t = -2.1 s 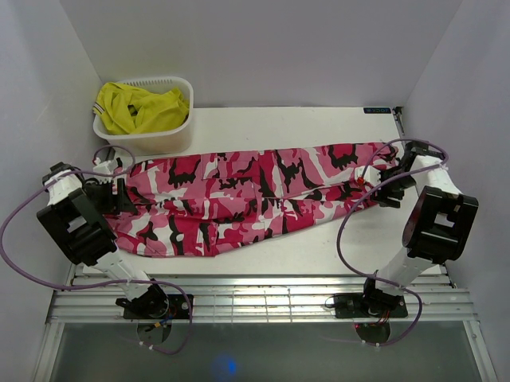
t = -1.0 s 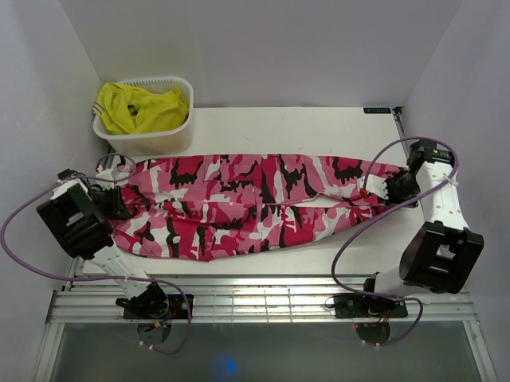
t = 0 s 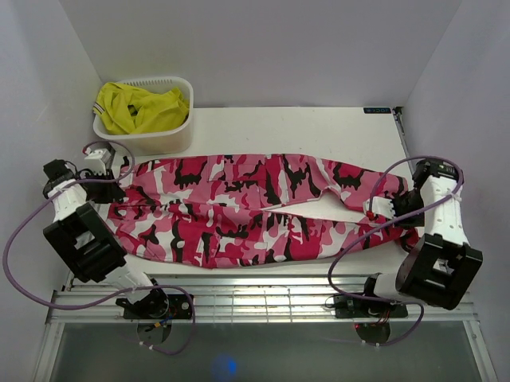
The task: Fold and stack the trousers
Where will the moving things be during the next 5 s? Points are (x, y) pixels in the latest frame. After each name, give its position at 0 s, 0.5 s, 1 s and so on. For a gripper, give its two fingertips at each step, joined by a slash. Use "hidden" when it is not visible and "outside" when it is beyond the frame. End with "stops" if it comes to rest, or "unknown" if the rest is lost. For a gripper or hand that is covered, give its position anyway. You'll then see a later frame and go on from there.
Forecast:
pink camouflage trousers: (237, 213) (238, 210) (239, 207) (241, 205) (243, 203) (244, 203) (245, 203) (245, 203) (246, 203) (251, 202) (260, 203)
robot's left gripper: (122, 194)/(126, 194) (123, 194)/(127, 194) (120, 192)/(126, 192) (120, 193)/(126, 192) (122, 196)/(127, 196) (118, 195)/(127, 194) (121, 195)/(133, 194) (118, 200)/(133, 198) (118, 229)/(125, 227) (114, 219)/(116, 219) (95, 207)/(111, 206)
robot's right gripper: (406, 228)/(406, 228) (383, 187)/(383, 186) (390, 170)/(399, 151) (386, 187)/(395, 175) (395, 155)/(396, 154) (393, 152)/(410, 135) (395, 213)/(414, 210) (392, 218)/(401, 217) (420, 205)/(420, 205) (429, 222)/(432, 220) (419, 216)/(436, 204)

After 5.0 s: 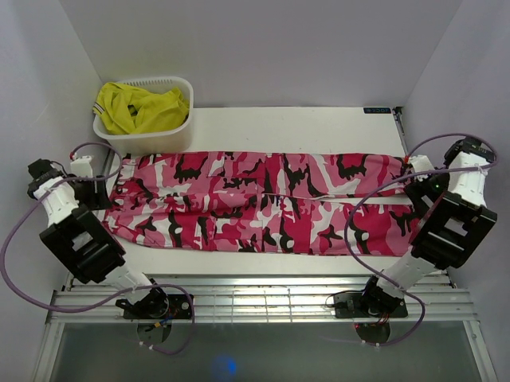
pink camouflage trousers: (260, 203) (260, 208) (261, 213) stops
robot's left gripper: (94, 207)/(112, 206) (119, 236)/(121, 236) (95, 248)/(106, 247) (124, 192)/(135, 192) (146, 198)/(152, 197) (146, 200)/(151, 201) (122, 156)/(141, 161) (110, 160)/(126, 161) (119, 168)/(131, 172) (118, 176)/(126, 180) (125, 180)/(125, 180)
robot's right gripper: (419, 219)/(438, 206) (385, 244)/(394, 237) (396, 250)/(404, 240) (364, 180)/(373, 172) (364, 188)/(371, 180) (382, 204)/(389, 194) (385, 157)/(397, 137) (372, 171)/(379, 156) (373, 171)/(375, 167) (374, 170)/(374, 170) (377, 165)/(377, 165)

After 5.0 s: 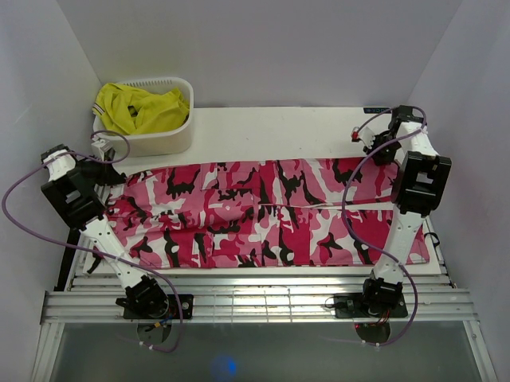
pink camouflage trousers: (260, 215) (259, 210) (258, 215) (257, 229) (254, 230) (251, 232) (251, 229) (252, 226) stops
robot's left gripper: (124, 180)/(124, 180) (119, 169)/(119, 169) (96, 160)/(96, 160) (95, 230)/(95, 230) (81, 233)/(94, 242) (86, 189)/(100, 199) (138, 229)/(145, 232) (125, 220)/(134, 221) stops
robot's right gripper: (378, 164)/(378, 164) (385, 155)/(385, 155) (407, 138)/(407, 138) (405, 239)/(405, 239) (419, 245)/(433, 221) (443, 218)/(458, 192) (378, 240)/(386, 226) (393, 202)/(410, 193) (387, 223)/(402, 221) (386, 236)/(391, 235) (404, 206)/(404, 206)

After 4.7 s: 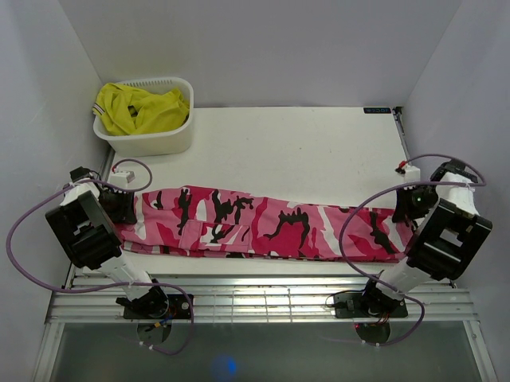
pink camouflage trousers: (252, 225) (252, 225) (252, 225) (252, 225) (253, 225) (256, 225) (269, 224) stops
robot's left gripper: (125, 220)/(135, 221) (125, 220)/(135, 222) (125, 217)/(141, 219) (120, 209)/(138, 212) (97, 224)/(116, 223) (90, 227)/(110, 218) (106, 243)/(123, 229) (117, 255)/(130, 239) (118, 230)/(120, 227) (109, 202)/(113, 201) (119, 214)/(123, 215)
robot's right gripper: (394, 221)/(394, 221) (397, 224)/(406, 222) (405, 232)/(419, 230) (425, 235)/(425, 235) (392, 215)/(407, 208) (372, 237)/(383, 232) (387, 225)/(405, 218) (374, 213)/(391, 204) (369, 235)/(384, 226) (375, 233)/(388, 224) (376, 233)/(388, 224)

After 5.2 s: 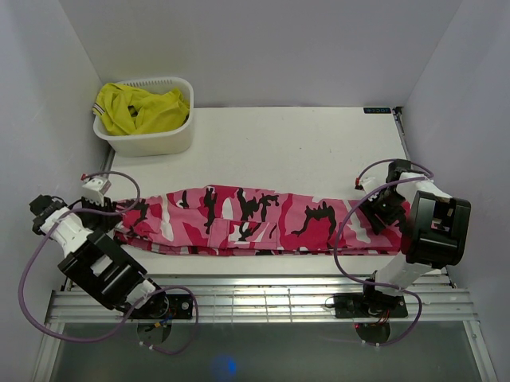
robot's left gripper: (118, 215)/(122, 216) (100, 240)/(118, 240) (121, 247)/(128, 235) (119, 257)/(128, 238) (113, 270)/(124, 249) (125, 269)/(131, 247) (116, 243)/(117, 240) (109, 224)/(109, 224) (111, 200)/(111, 200) (98, 217)/(109, 214) (109, 223)/(124, 215)
robot's right gripper: (376, 233)/(388, 224) (378, 233)/(390, 223) (378, 231)/(391, 222) (380, 231)/(393, 221) (378, 221)/(391, 210) (375, 220)/(388, 210) (378, 232)/(389, 223) (378, 228)/(387, 220) (382, 232)/(387, 227) (401, 235)/(405, 231) (338, 173)/(347, 157)

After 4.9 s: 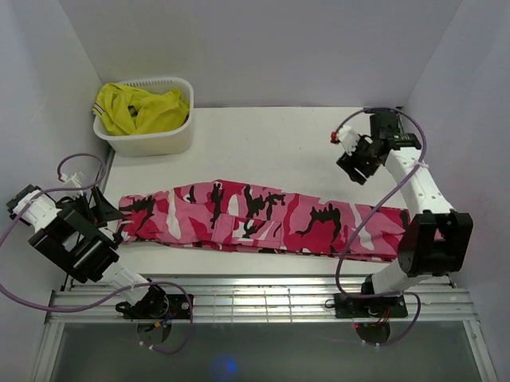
robot's left gripper: (108, 222)/(123, 215) (118, 231)/(127, 225) (149, 167)/(162, 175) (203, 174)/(209, 175) (209, 185)/(211, 186) (212, 197)/(212, 197) (204, 171)/(211, 182) (216, 186)/(216, 188) (212, 186)/(218, 199) (216, 199)/(216, 199) (215, 212)/(215, 212)
robot's right gripper: (352, 181)/(362, 166) (276, 201)/(278, 187) (283, 232)/(283, 224) (283, 231)/(283, 220) (277, 210)/(280, 194) (273, 197)/(279, 180) (264, 200)/(271, 181) (260, 194)/(268, 177) (259, 195)/(267, 179) (256, 193)/(263, 177) (244, 199)/(250, 185)

